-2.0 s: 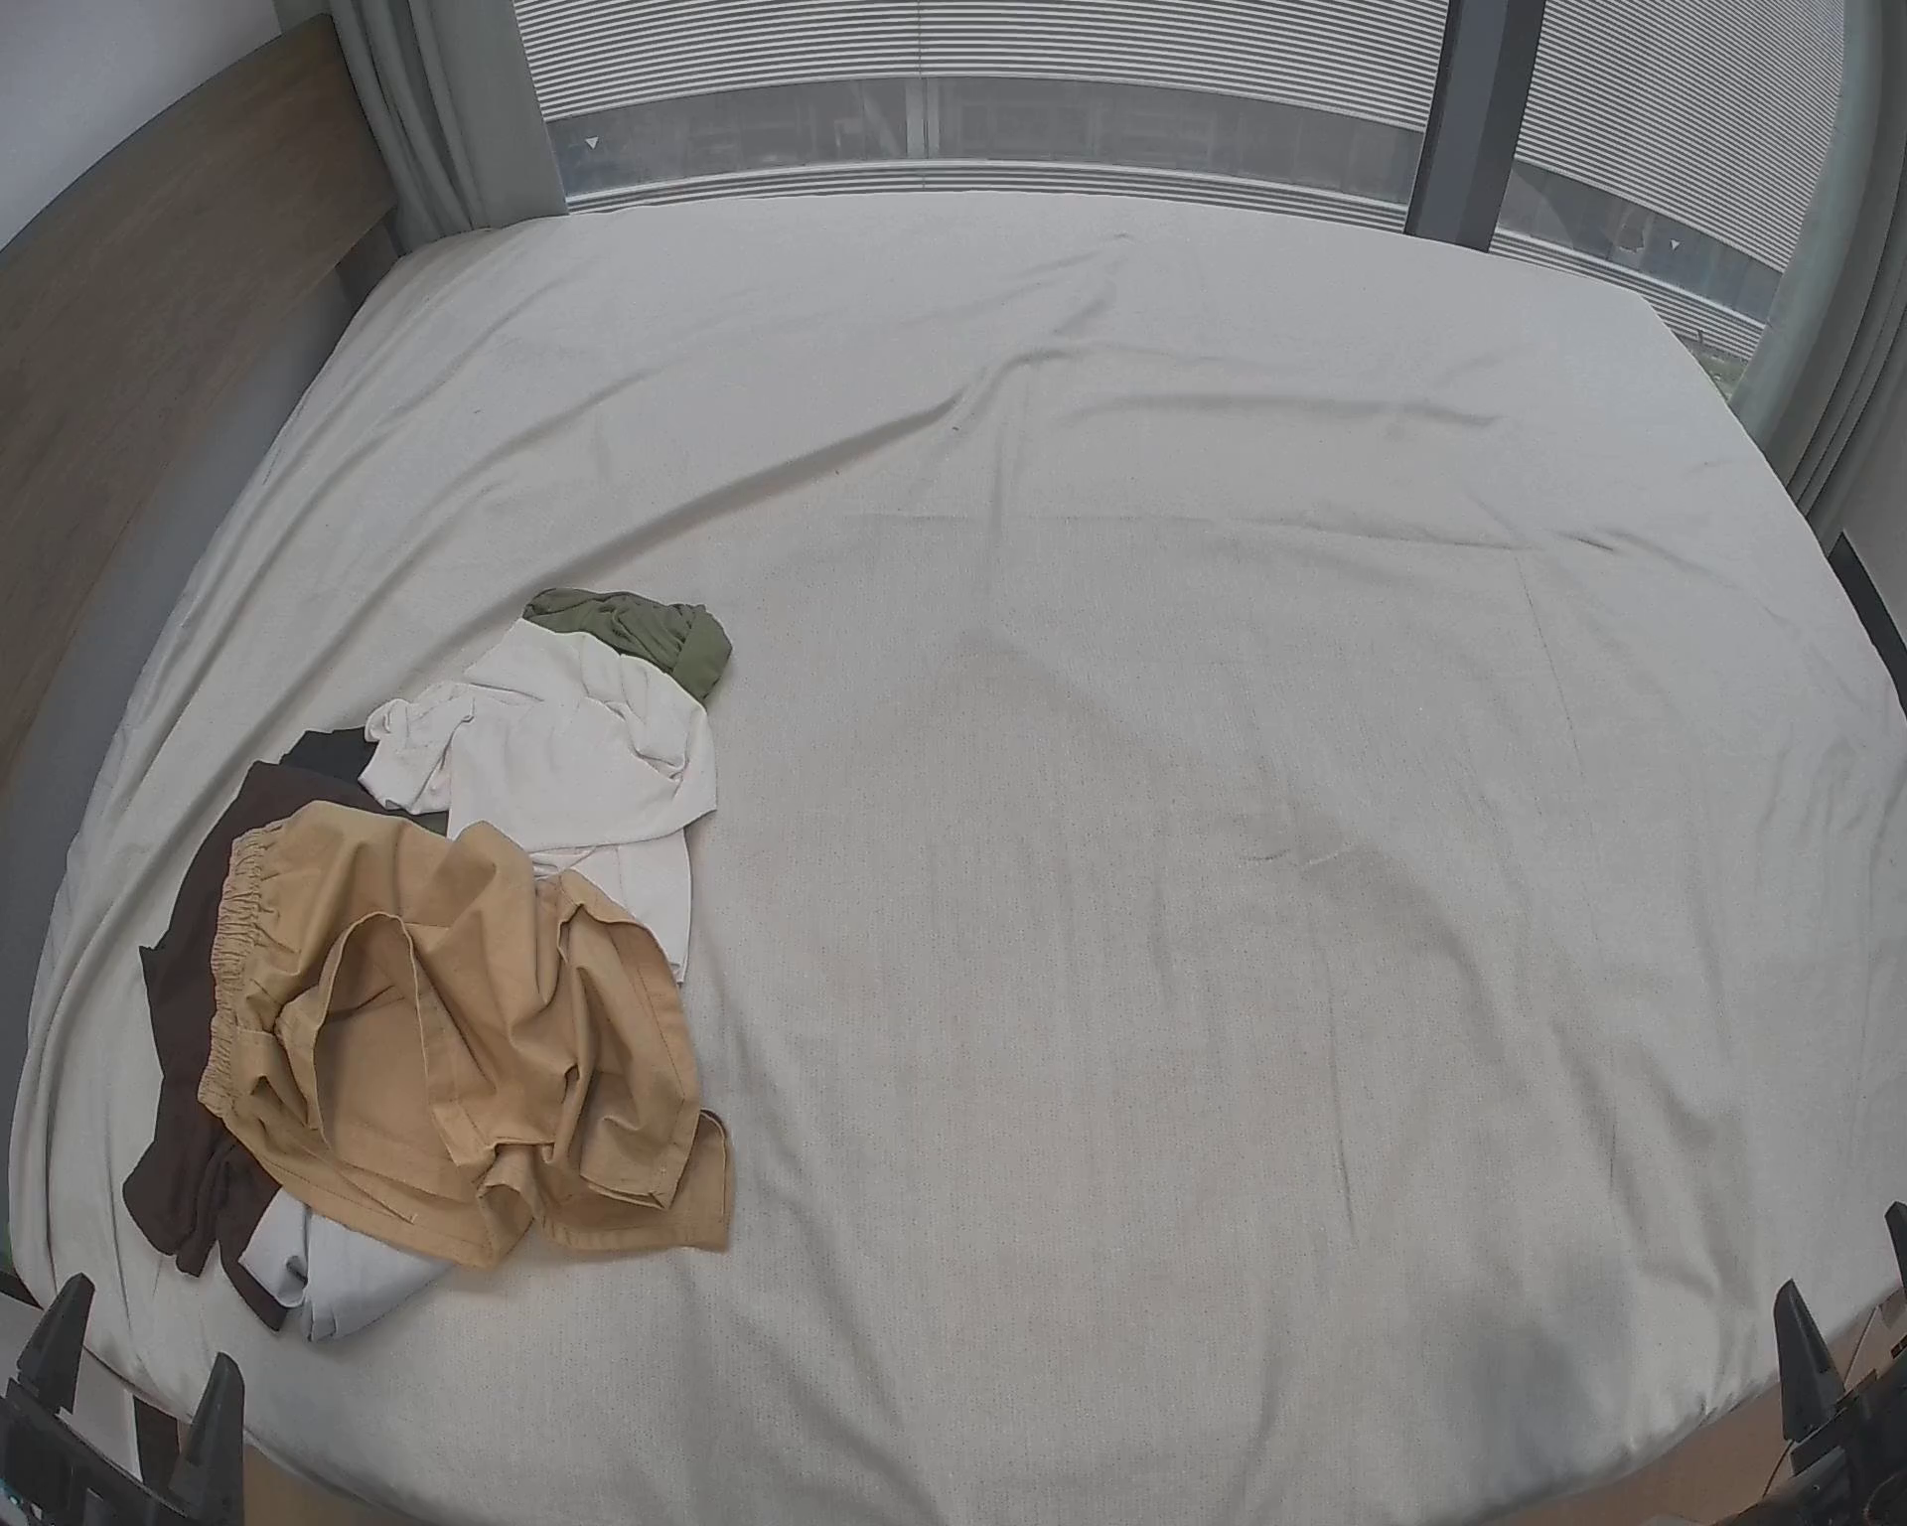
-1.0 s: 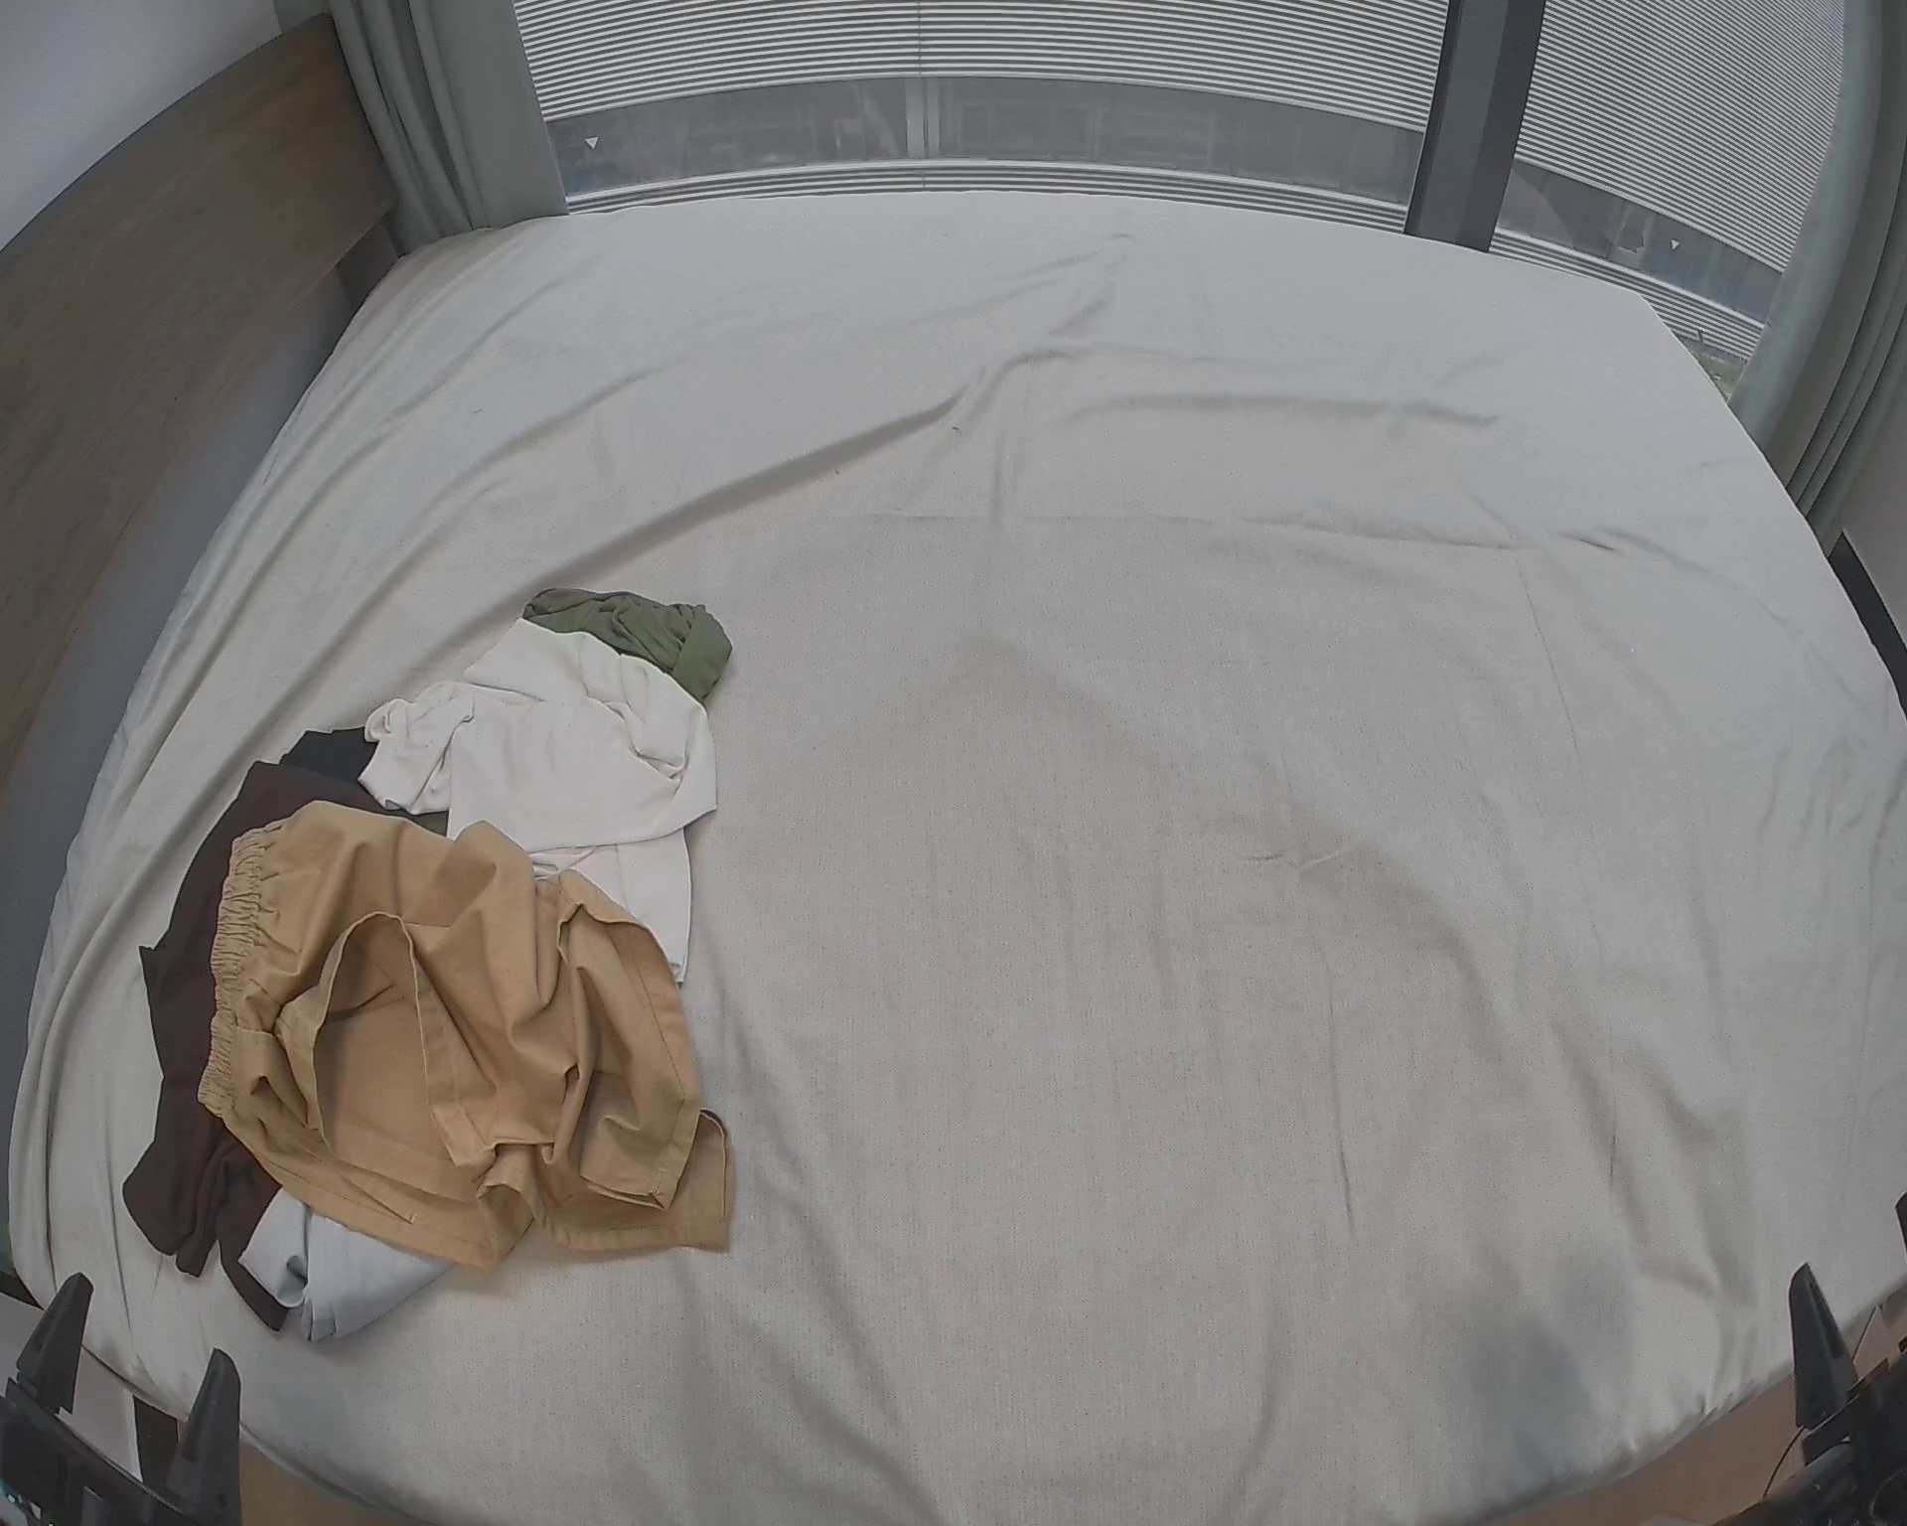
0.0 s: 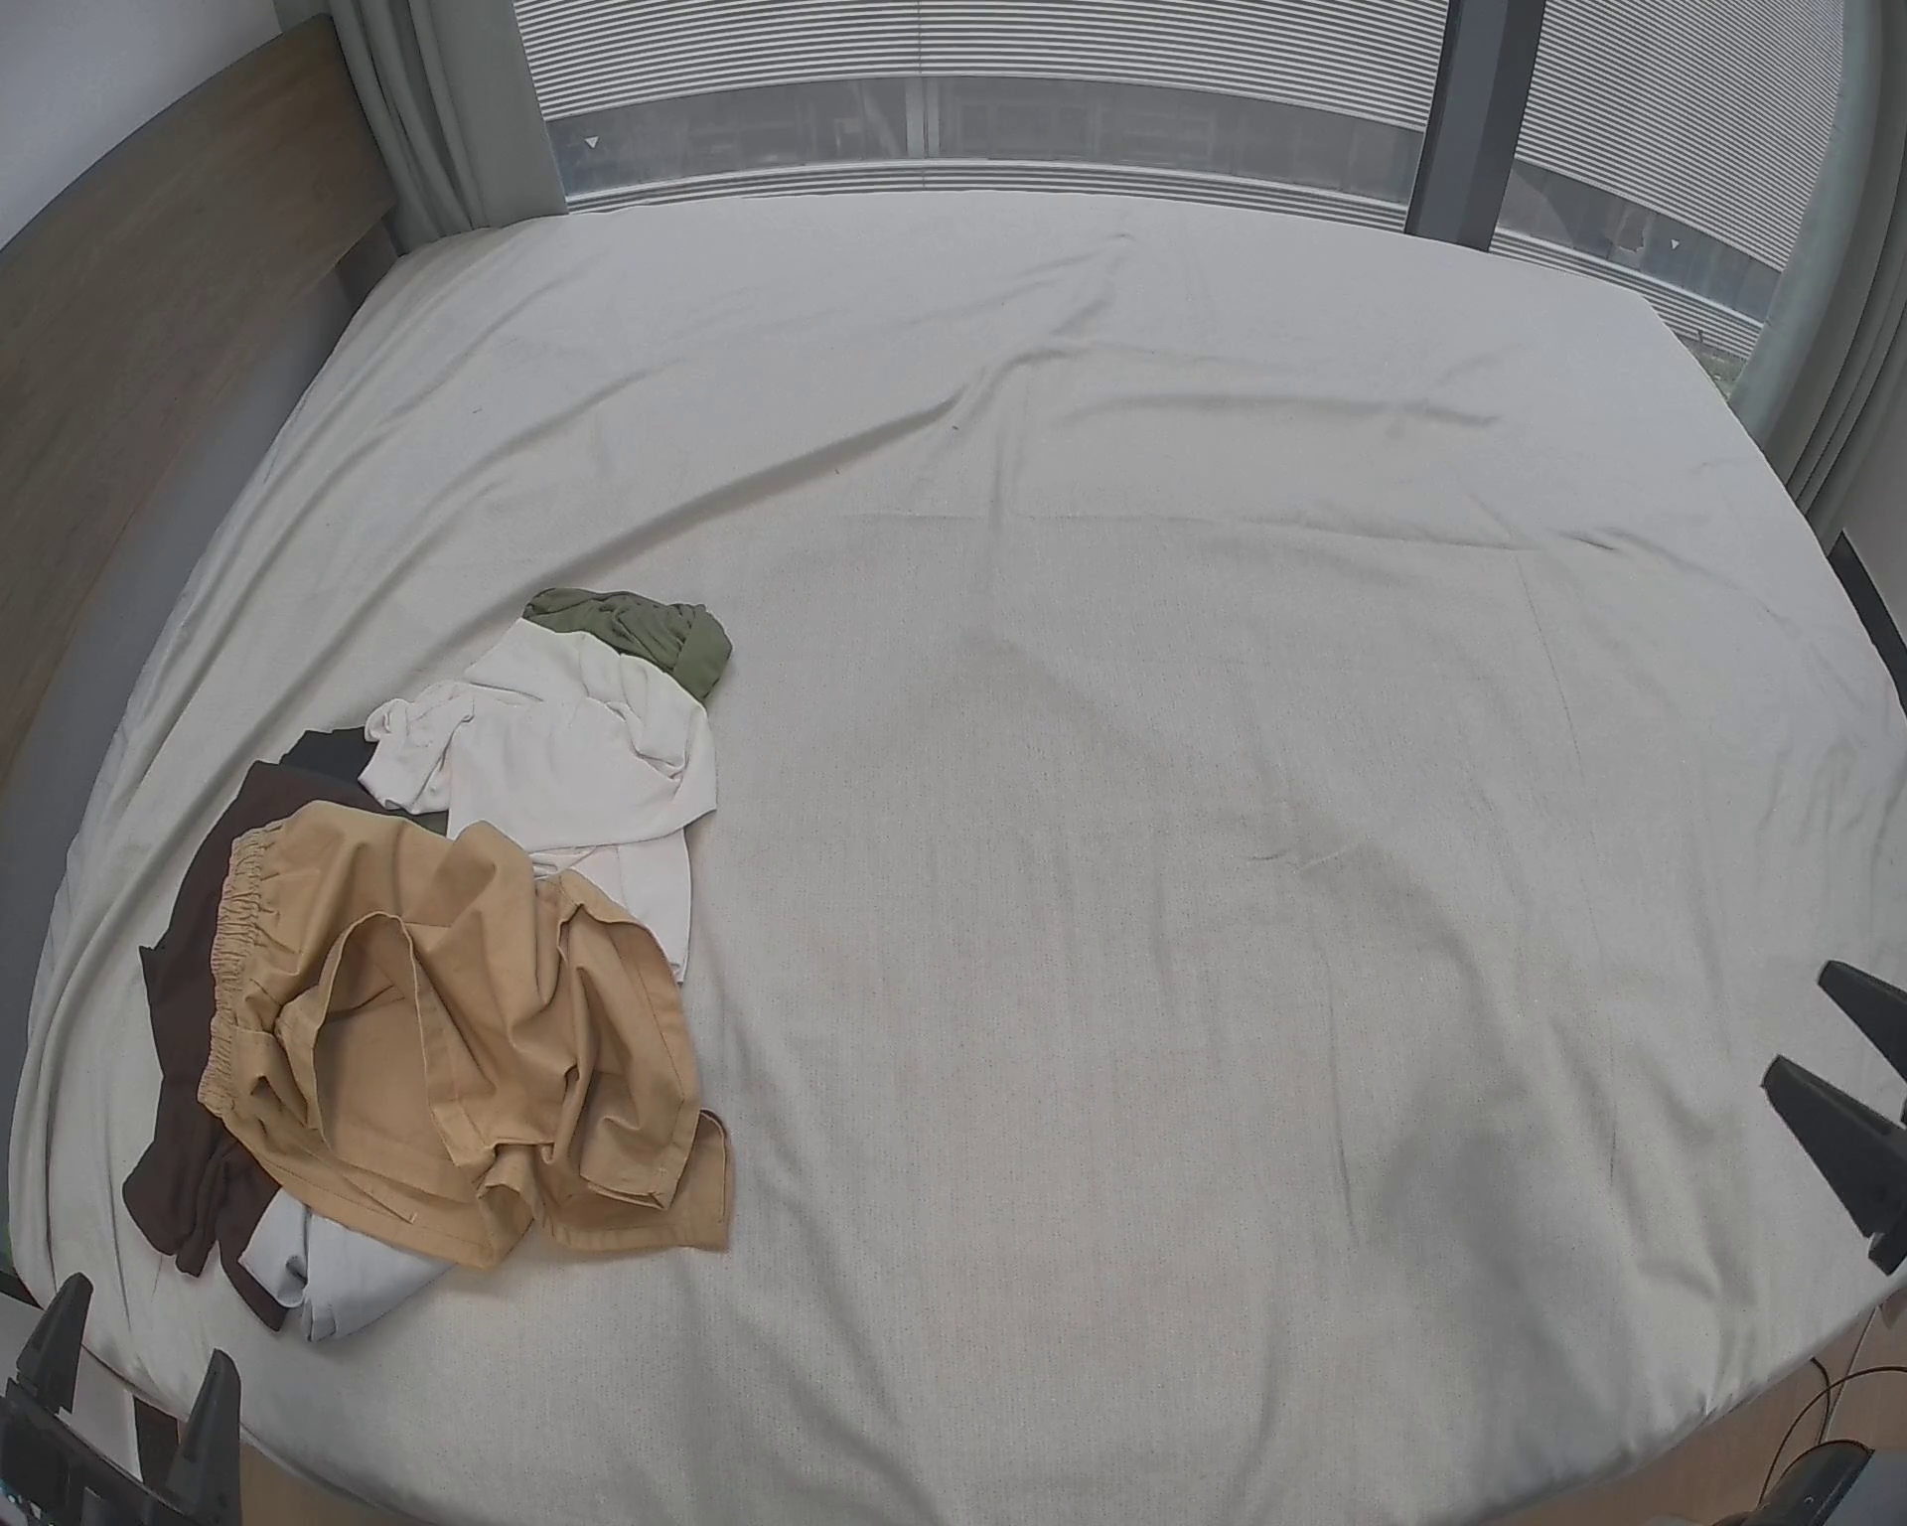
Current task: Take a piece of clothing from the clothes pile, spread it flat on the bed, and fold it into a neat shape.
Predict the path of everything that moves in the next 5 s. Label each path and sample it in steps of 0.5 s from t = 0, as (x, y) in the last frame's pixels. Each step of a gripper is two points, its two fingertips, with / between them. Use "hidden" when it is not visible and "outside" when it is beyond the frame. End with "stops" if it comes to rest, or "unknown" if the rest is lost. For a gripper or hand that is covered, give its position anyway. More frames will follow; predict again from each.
tan drawstring shorts: (456, 1046) (456, 1046) (456, 1046) (456, 1046) (456, 1046) (456, 1046) (456, 1046) (456, 1046) (457, 1046) (468, 1049) (510, 1057)
robot's right gripper: (1773, 1046)/(1819, 955) (1526, 1020)/(1590, 940) (1210, 1068)/(1326, 994) (936, 1135)/(1079, 1062) (782, 1204)/(927, 1146) (710, 1234)/(857, 1202) (638, 1229)/(789, 1222) (608, 1220)/(756, 1222) (643, 1205)/(699, 1207) (702, 1216)/(710, 1216) (849, 1201)/(858, 1201)

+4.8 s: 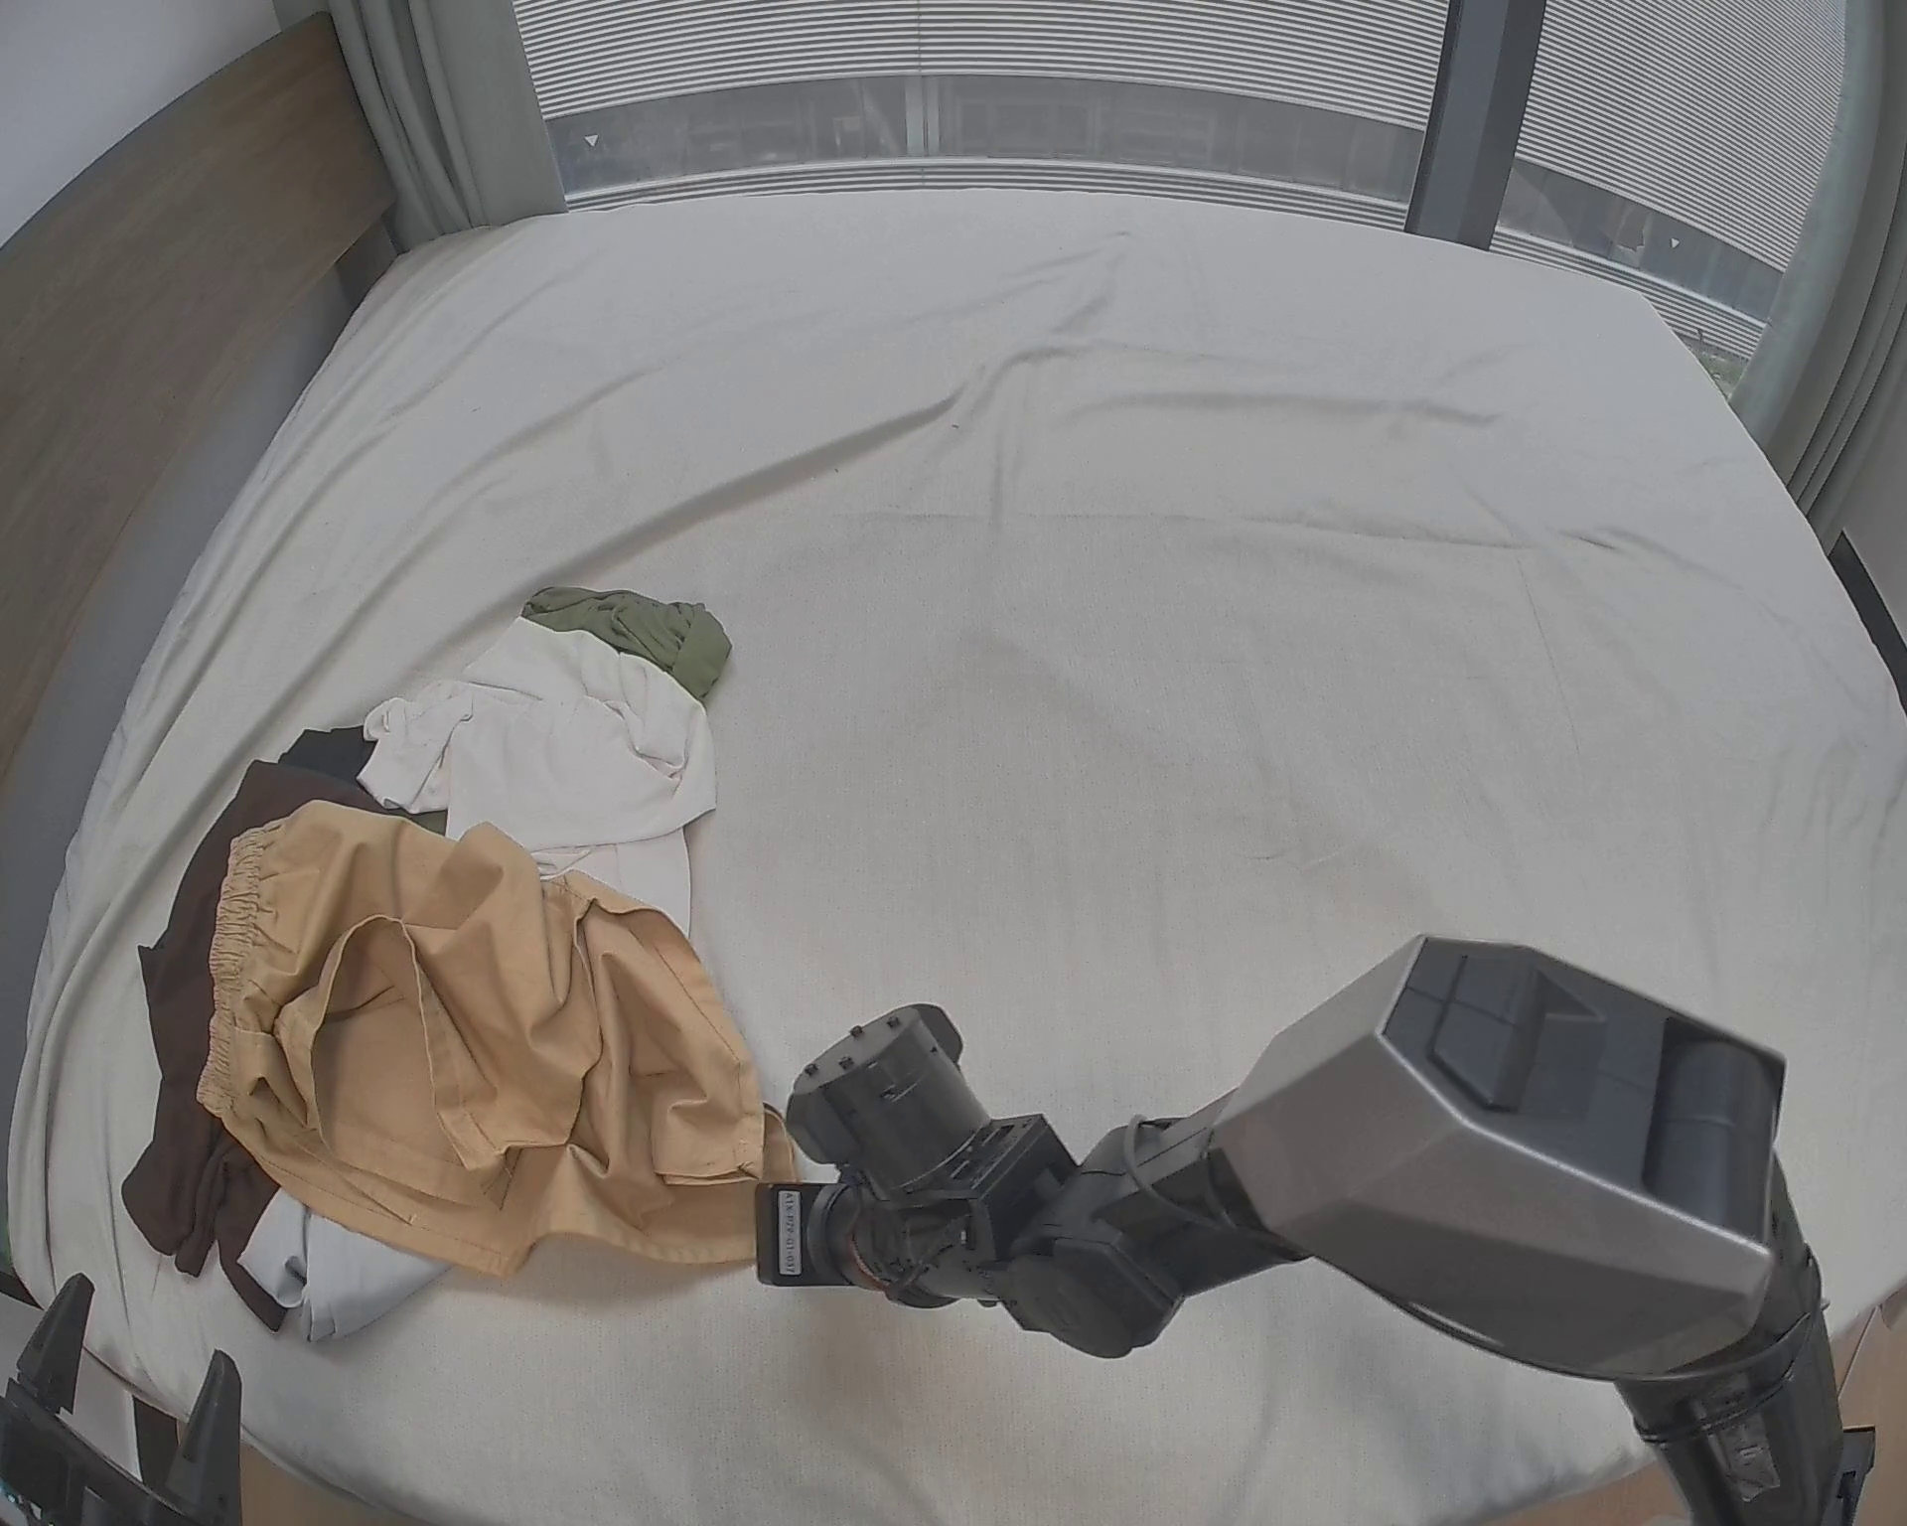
tan drawstring shorts: (483, 1052) (552, 1064) (621, 1076) (691, 1093) (766, 1133) (842, 1160) (910, 1179) (937, 1188) (954, 1194) (971, 1200) (974, 1201)
robot's right gripper: (787, 1218)/(796, 1219) (950, 1170)/(958, 1171) (1019, 1185)/(1027, 1186) (1080, 1212)/(1088, 1213) (1184, 1231)/(1191, 1231) (1282, 1227)/(1289, 1228) (1360, 1248)/(1366, 1249) (1386, 1279)/(1393, 1279) (1411, 1286)/(1417, 1286) (1396, 1277)/(1428, 1279) (1324, 1150)/(1428, 1148)

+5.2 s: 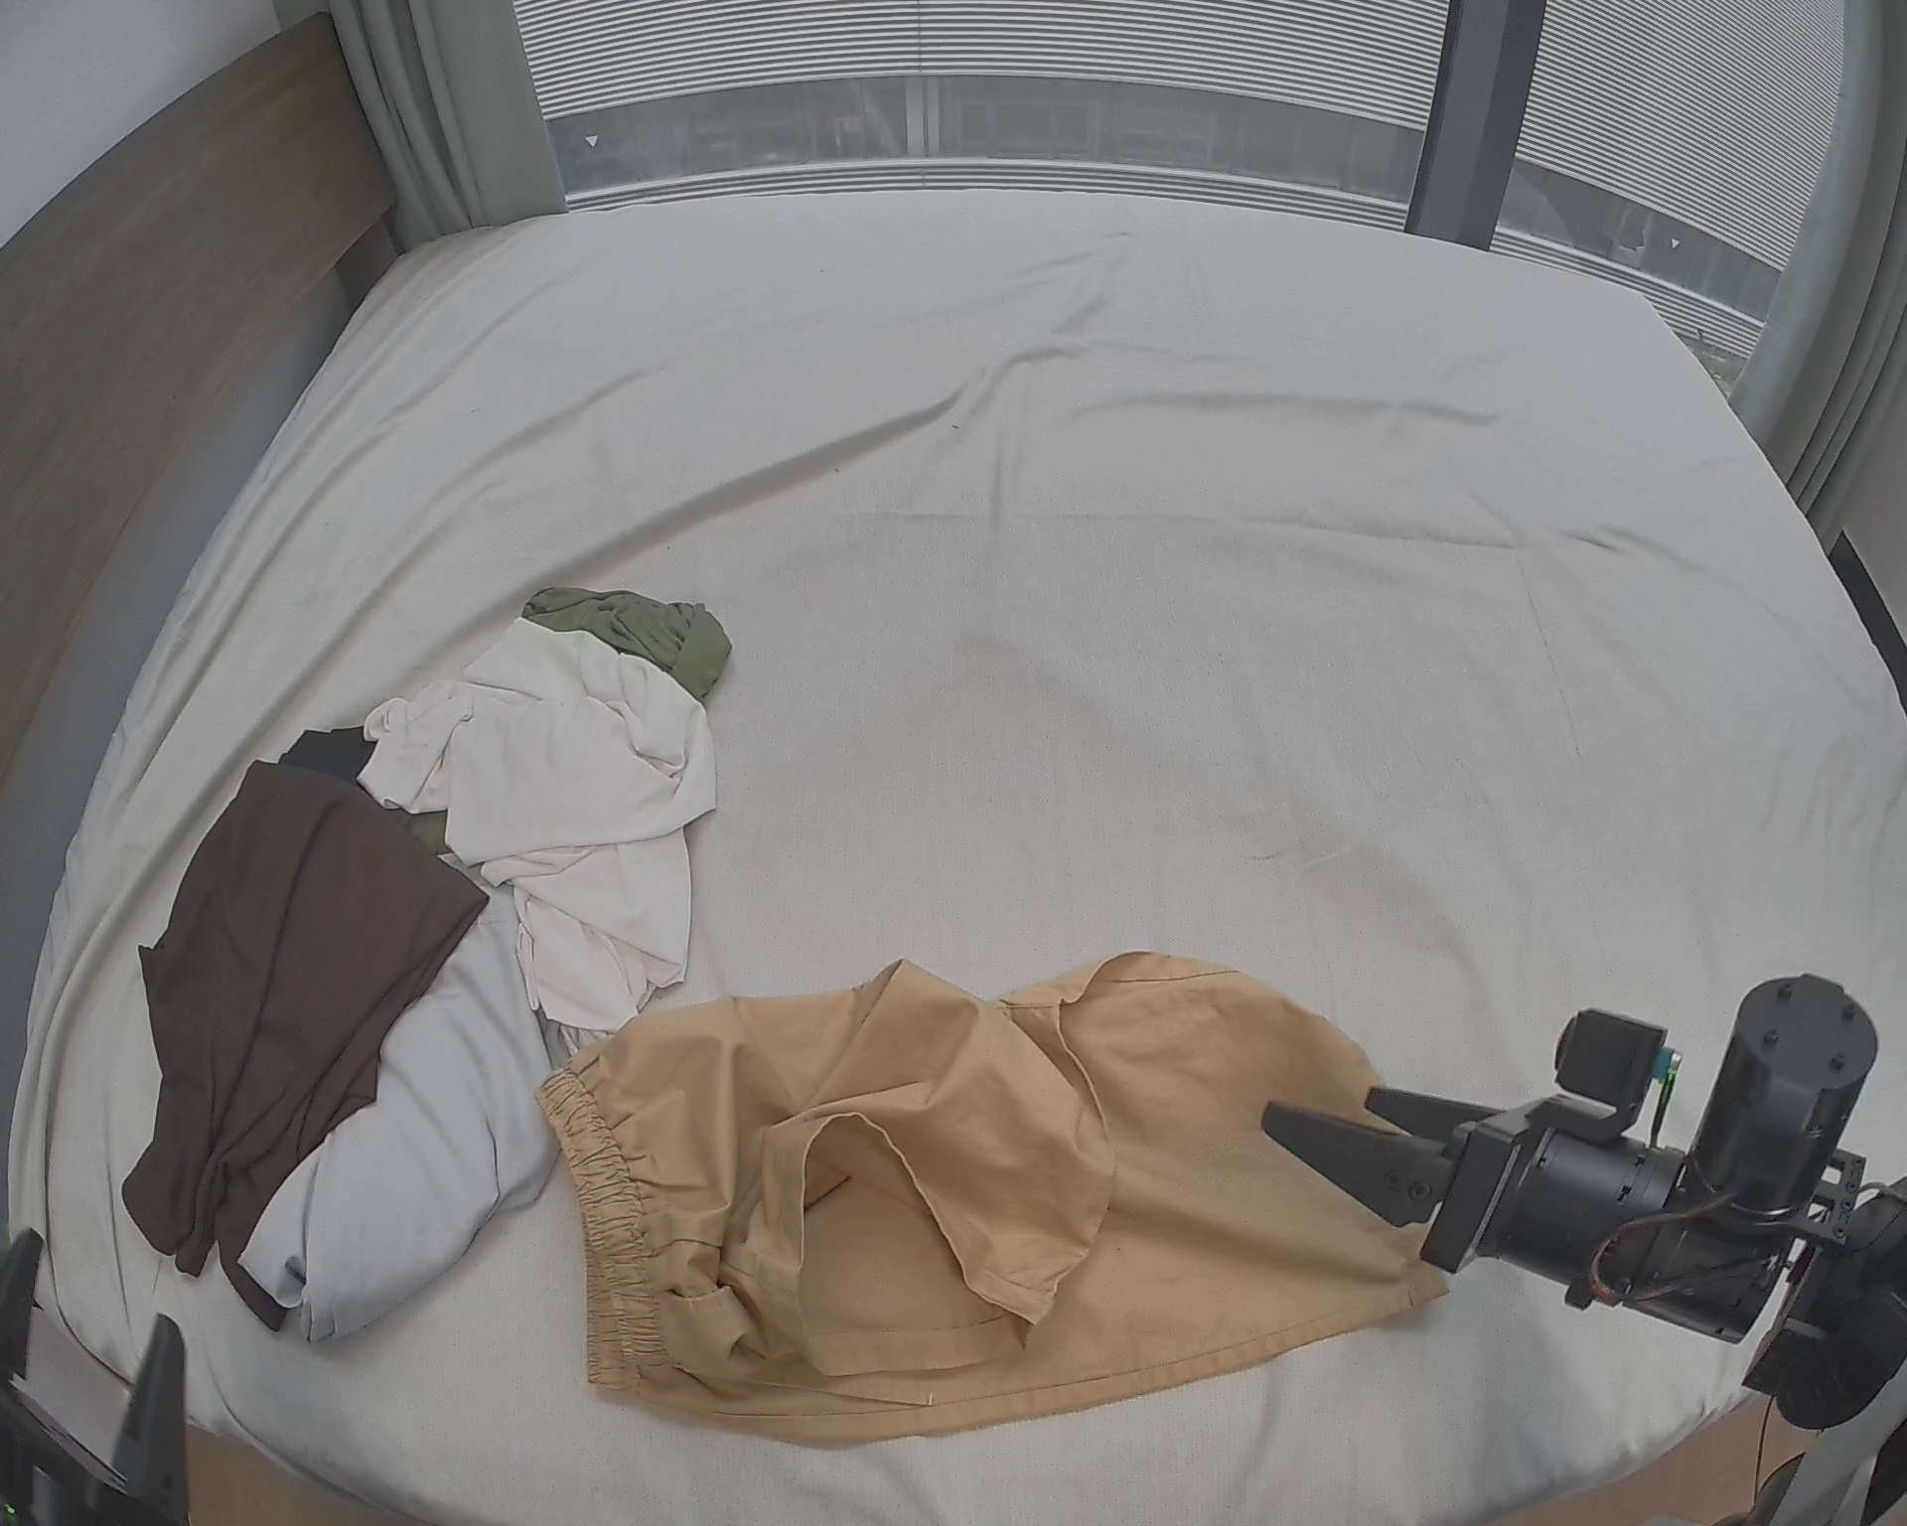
robot's left gripper: (14, 1208)/(136, 1299) (29, 902)/(20, 1056) (355, 916)/(419, 998) (440, 1120)/(519, 1184) (478, 1201)/(550, 1240) (493, 1212)/(570, 1247) (513, 1236)/(591, 1271) (520, 1228)/(598, 1262) (536, 1237)/(614, 1274) (548, 1242)/(627, 1279) (572, 1226)/(651, 1268)
robot's right gripper: (1267, 1087)/(1365, 1069) (1221, 1020)/(1288, 971) (1156, 1122)/(1233, 1049) (995, 1245)/(1099, 1152) (853, 1306)/(978, 1224) (764, 1302)/(900, 1231) (742, 1318)/(875, 1253) (707, 1312)/(839, 1254) (752, 1260)/(773, 1252) (858, 1176)/(865, 1174) (969, 1082)/(975, 1081)

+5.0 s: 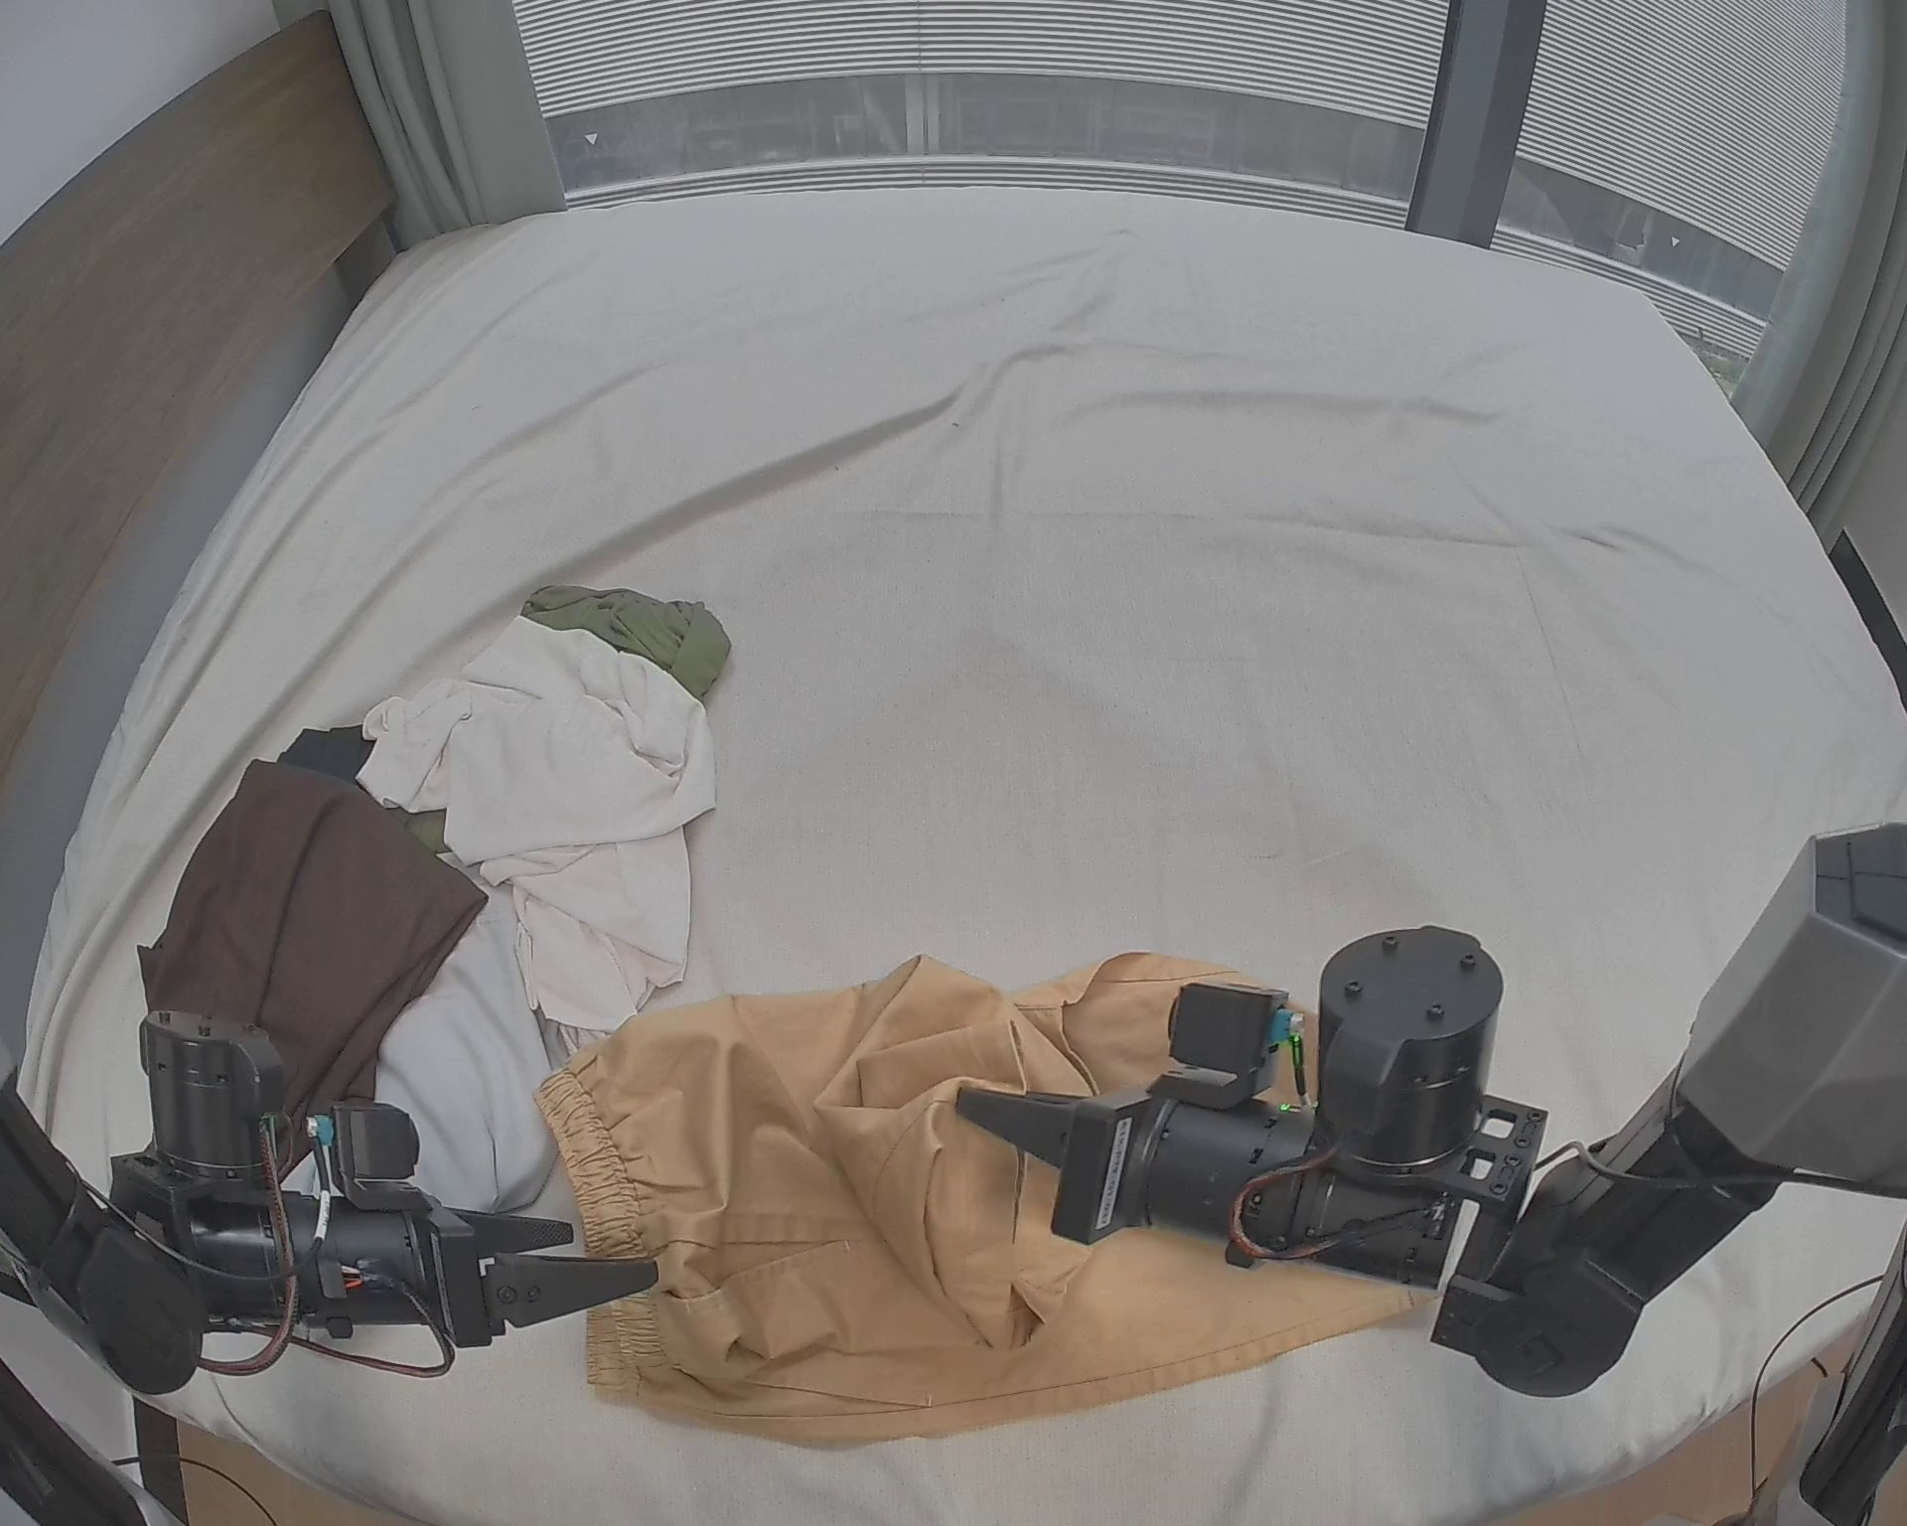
robot's left gripper: (572, 1226)/(651, 1268) (596, 1252)/(676, 1291) (633, 1259)/(712, 1293) (650, 1253)/(728, 1292) (693, 1278)/(770, 1325) (690, 1277)/(765, 1320) (709, 1250)/(713, 1253) (678, 1174)/(683, 1176) stops
robot's right gripper: (969, 1082)/(975, 1081) (1058, 1024)/(1063, 1024) (1157, 1075)/(1161, 1073) (1165, 1110)/(1168, 1108) (1162, 1113)/(1165, 1111) (1161, 1115)/(1164, 1113) (1161, 1117)/(1165, 1115) (1161, 1138)/(1164, 1136) (1182, 1158)/(1192, 1152) (1121, 1142)/(1171, 1114) (1076, 1153)/(1125, 1129)

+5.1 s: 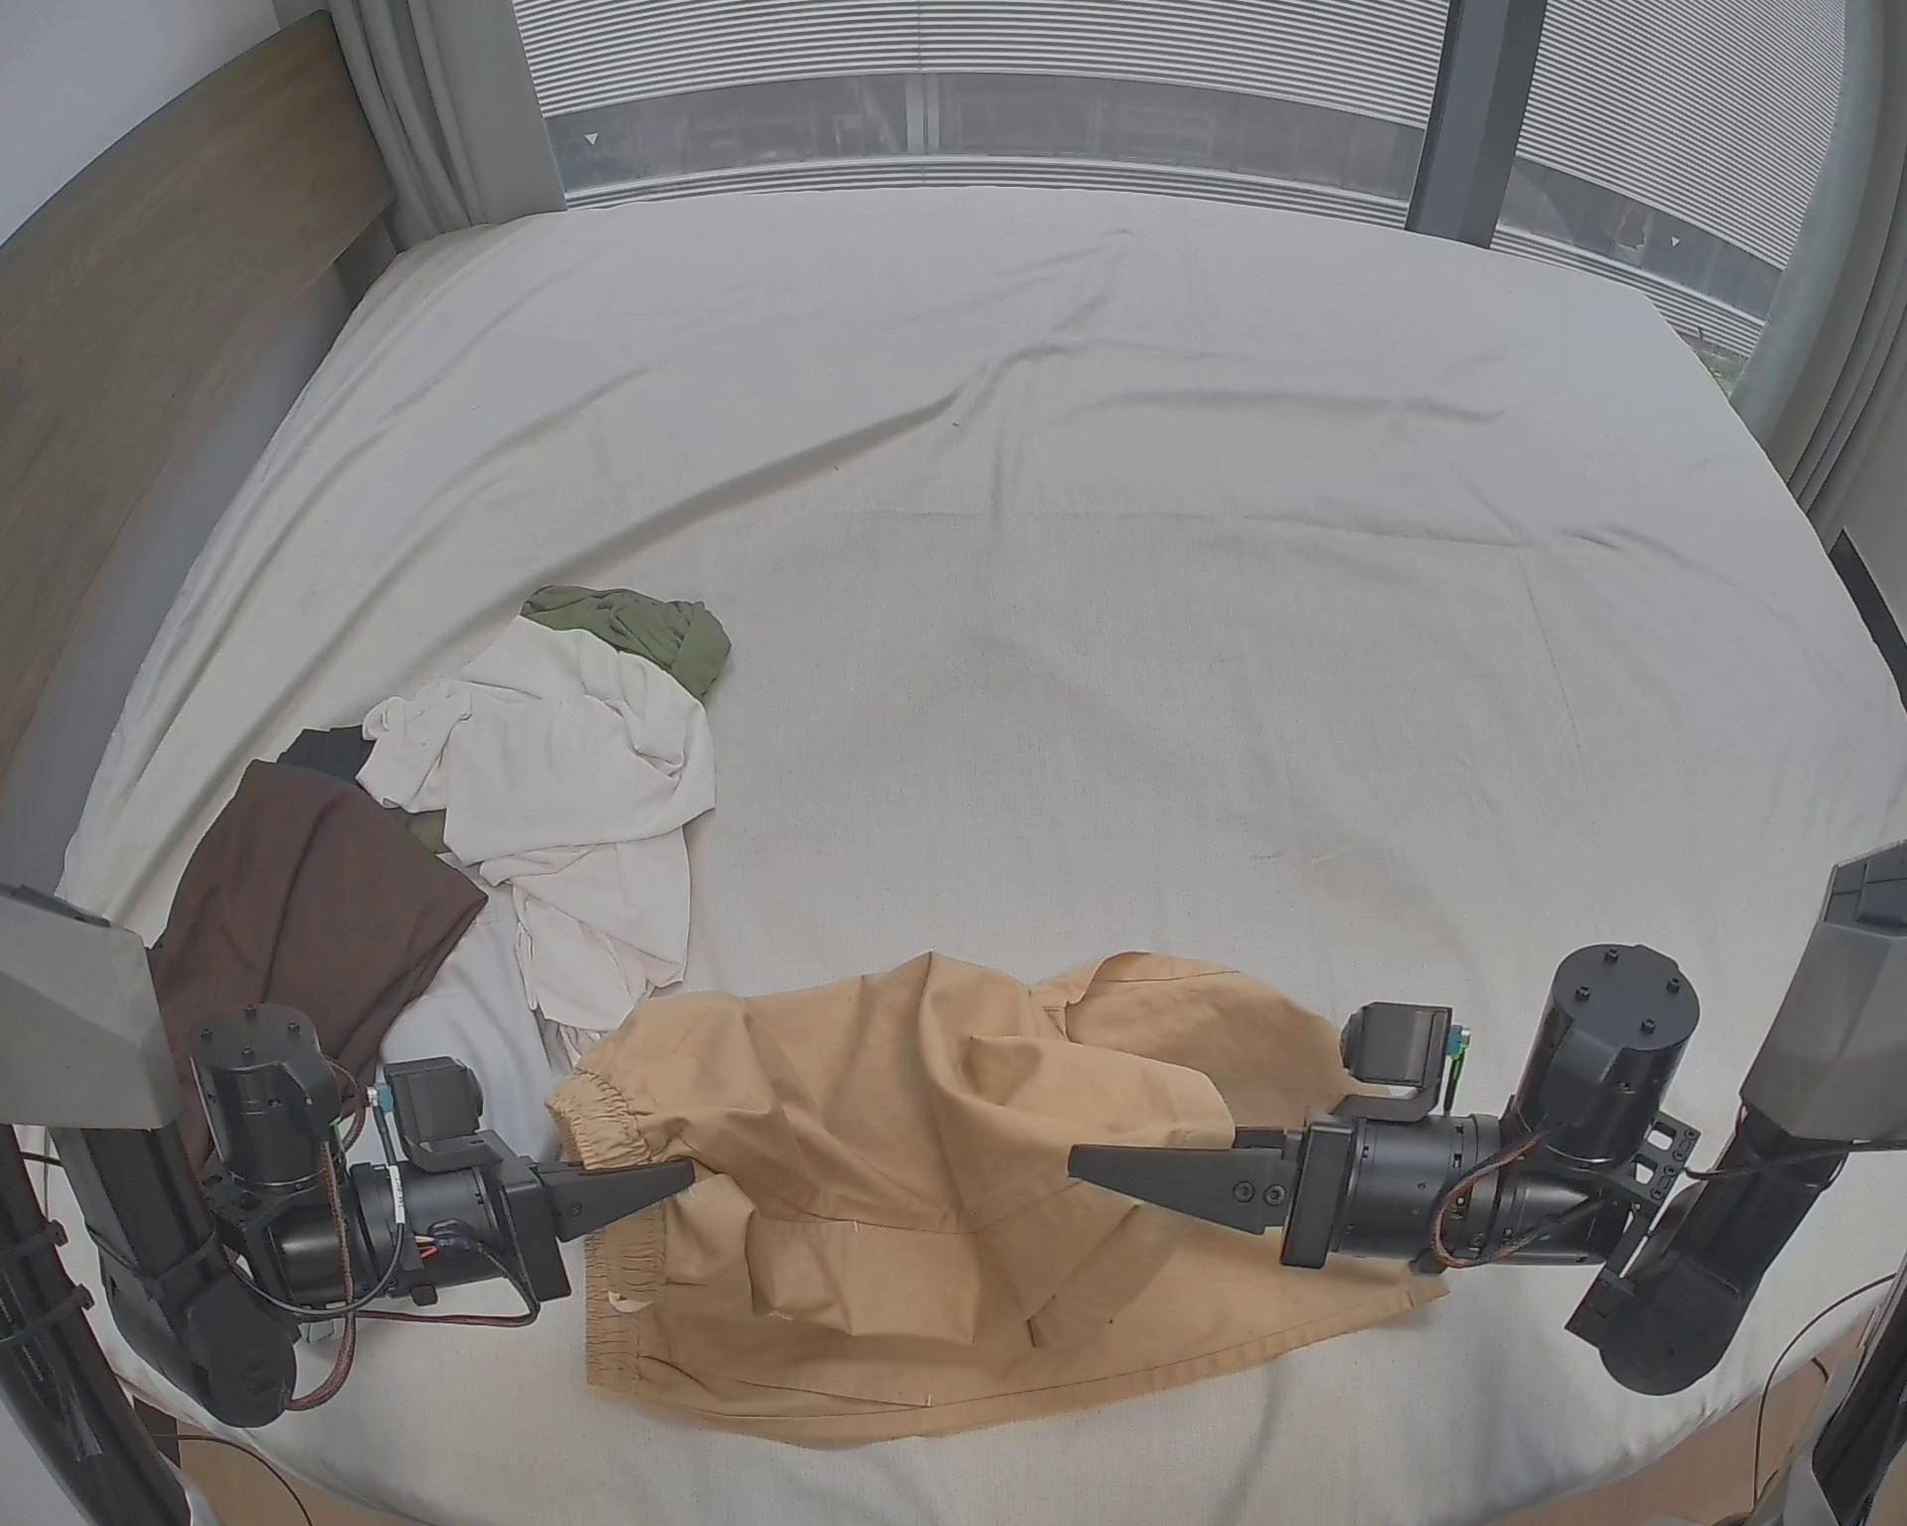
tan drawstring shorts: (974, 1192) (973, 1189) (961, 1152) (950, 1096) (946, 1034) (942, 988) (949, 984) (957, 981) (939, 972) (948, 984) (953, 981)
robot's left gripper: (683, 1167)/(687, 1170) (677, 1119)/(681, 1121) (606, 900)/(609, 900) (569, 787)/(572, 785) (526, 713)/(528, 710) (512, 677)/(515, 674) (517, 703)/(520, 700) (522, 715)/(526, 713) (506, 688)/(510, 685) (525, 699)/(529, 695) (535, 695)/(539, 692)
robot's right gripper: (1077, 1150)/(1118, 1131) (1118, 1108)/(1120, 1107) (1241, 947)/(1242, 947) (1319, 841)/(1319, 842) (1389, 755)/(1389, 757) (1432, 716)/(1432, 718) (1450, 698)/(1451, 700) (1428, 686)/(1428, 688) (1380, 643)/(1381, 646) (1362, 634)/(1363, 636) (1323, 606)/(1324, 609)

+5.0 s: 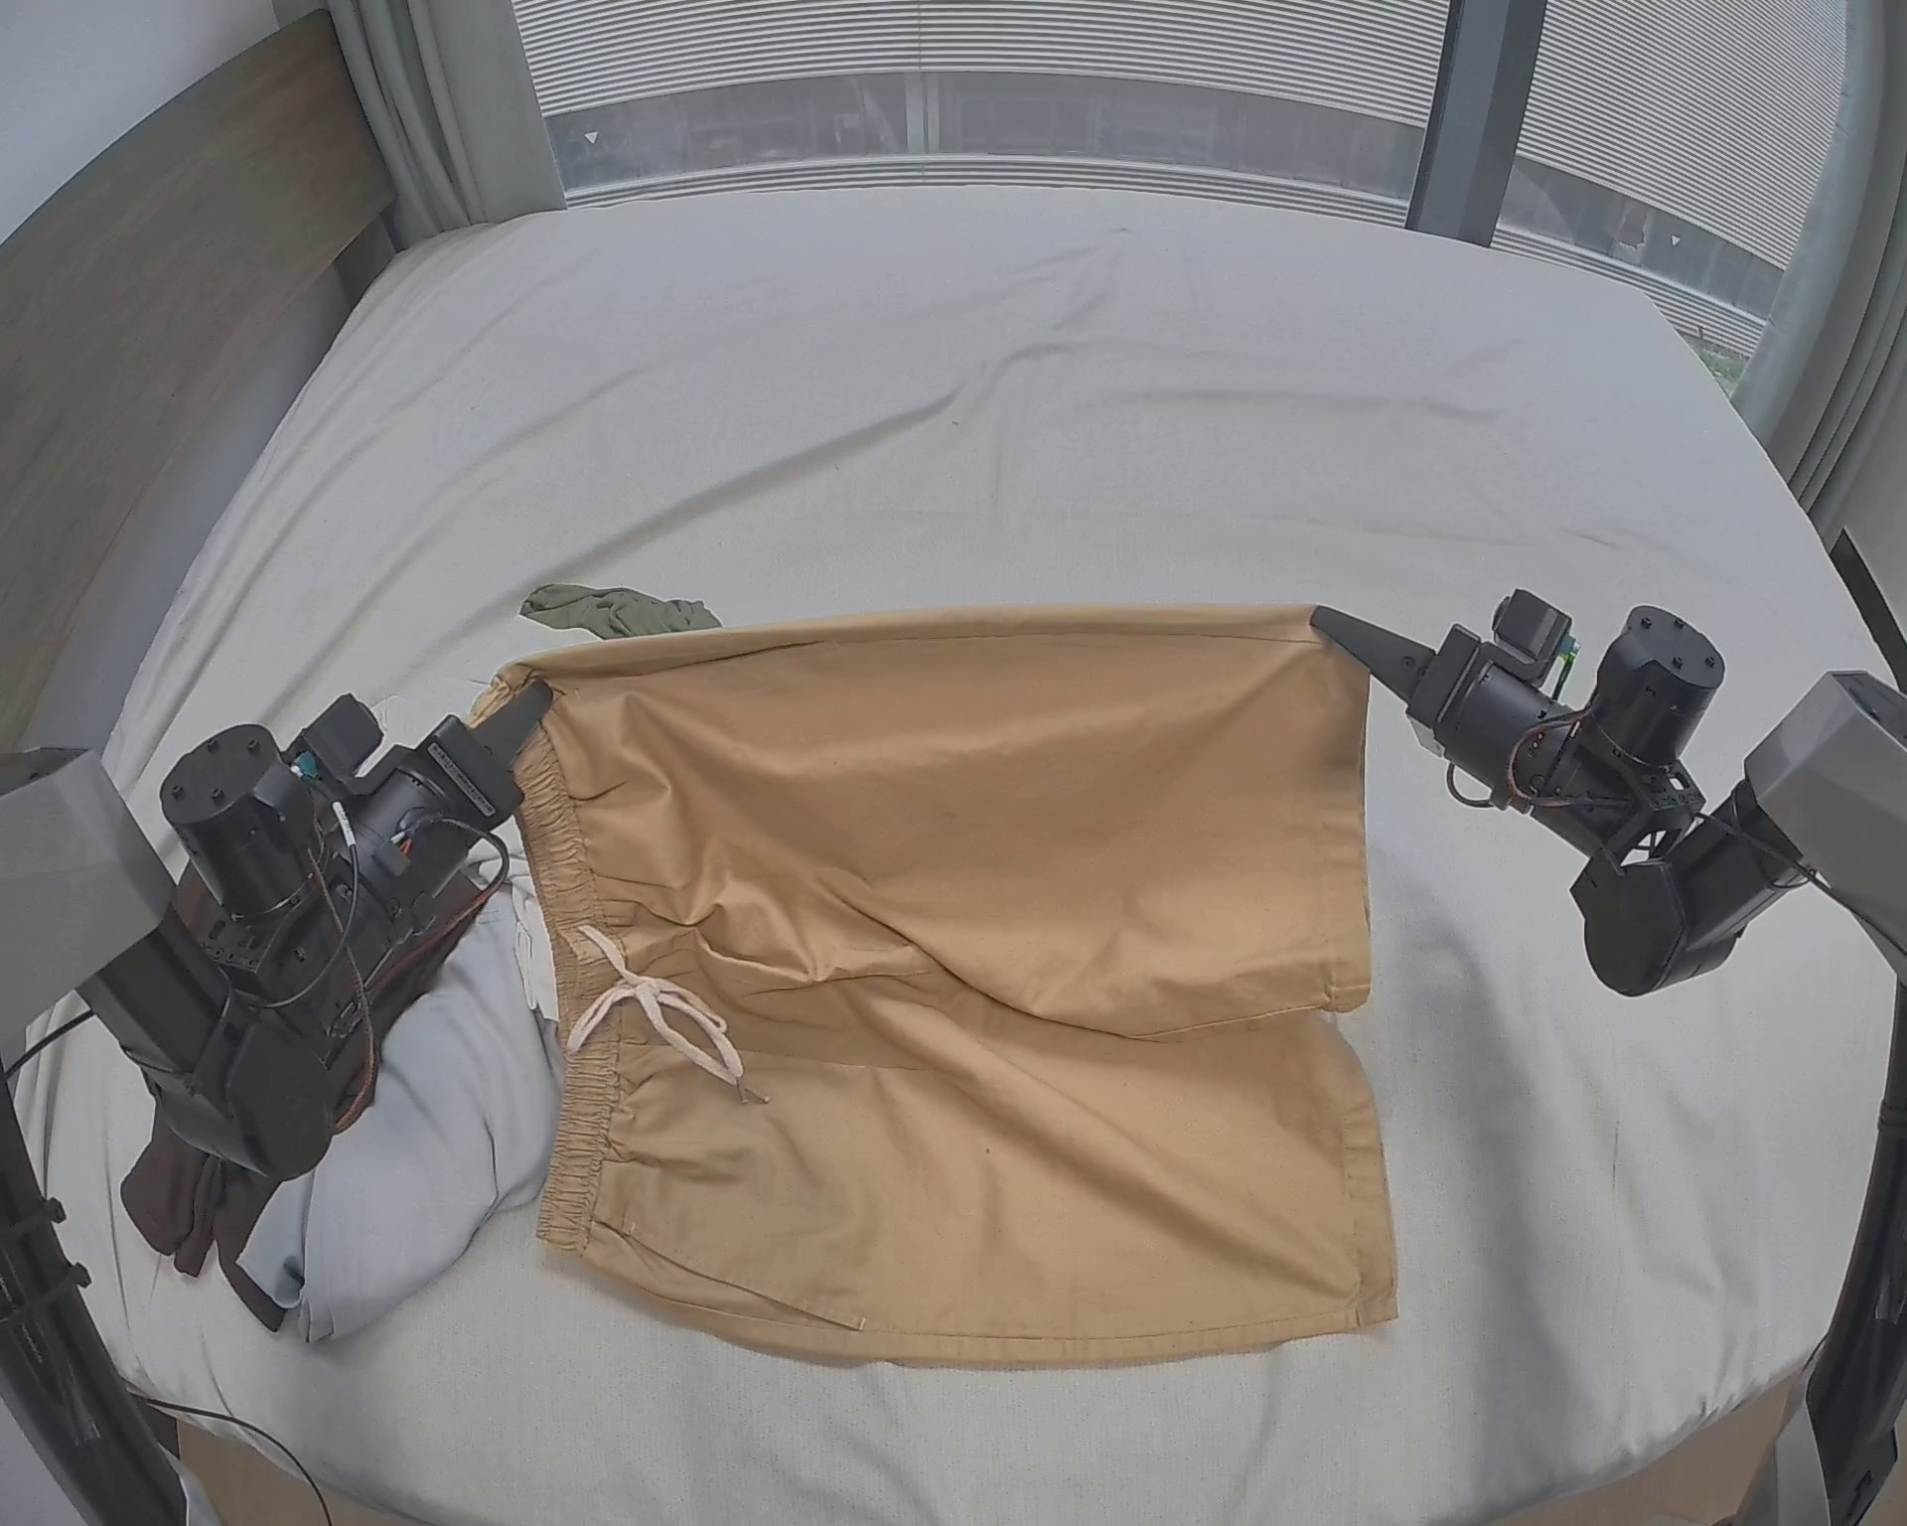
robot's left gripper: (535, 695)/(539, 692) (538, 708)/(544, 703) (514, 748)/(591, 689) (500, 817)/(574, 763) (475, 894)/(553, 873) (486, 898)/(565, 878) (490, 894)/(569, 876) (493, 892)/(573, 874) (497, 901)/(577, 883) (512, 1038)/(585, 1039) (509, 1144)/(591, 1165)
robot's right gripper: (1323, 606)/(1324, 609) (1311, 603)/(1313, 605) (1293, 613)/(1327, 658) (1332, 831)/(1379, 865) (1343, 954)/(1398, 977) (1300, 1026)/(1360, 1041) (1267, 1053)/(1322, 1065) (1301, 931)/(1339, 956) (1335, 923)/(1373, 954) (1357, 882)/(1392, 914) (1348, 876)/(1383, 900)

